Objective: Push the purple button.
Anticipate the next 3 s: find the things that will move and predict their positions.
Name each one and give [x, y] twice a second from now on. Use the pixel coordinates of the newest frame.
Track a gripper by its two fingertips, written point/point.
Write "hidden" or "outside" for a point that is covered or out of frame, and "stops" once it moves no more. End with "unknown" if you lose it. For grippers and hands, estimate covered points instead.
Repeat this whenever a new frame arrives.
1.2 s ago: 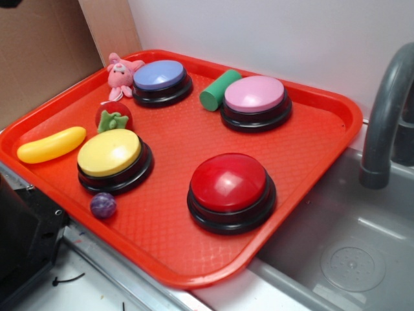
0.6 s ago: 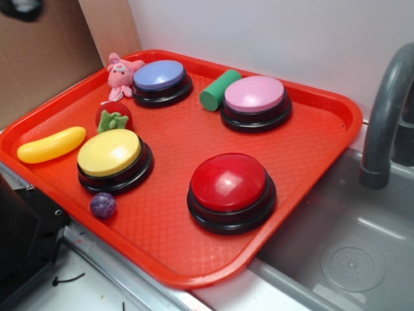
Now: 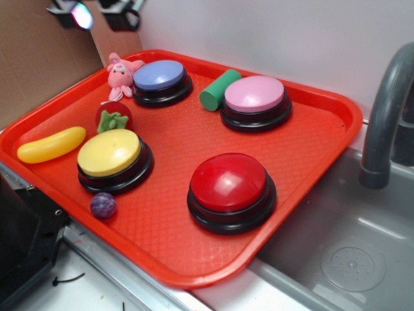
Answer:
robot's right gripper: [93, 32]/[132, 33] [134, 64]/[170, 70] [140, 74]/[174, 81] [128, 71]/[159, 85] [100, 30]/[131, 45] [75, 21]/[109, 33] [58, 13]/[95, 24]

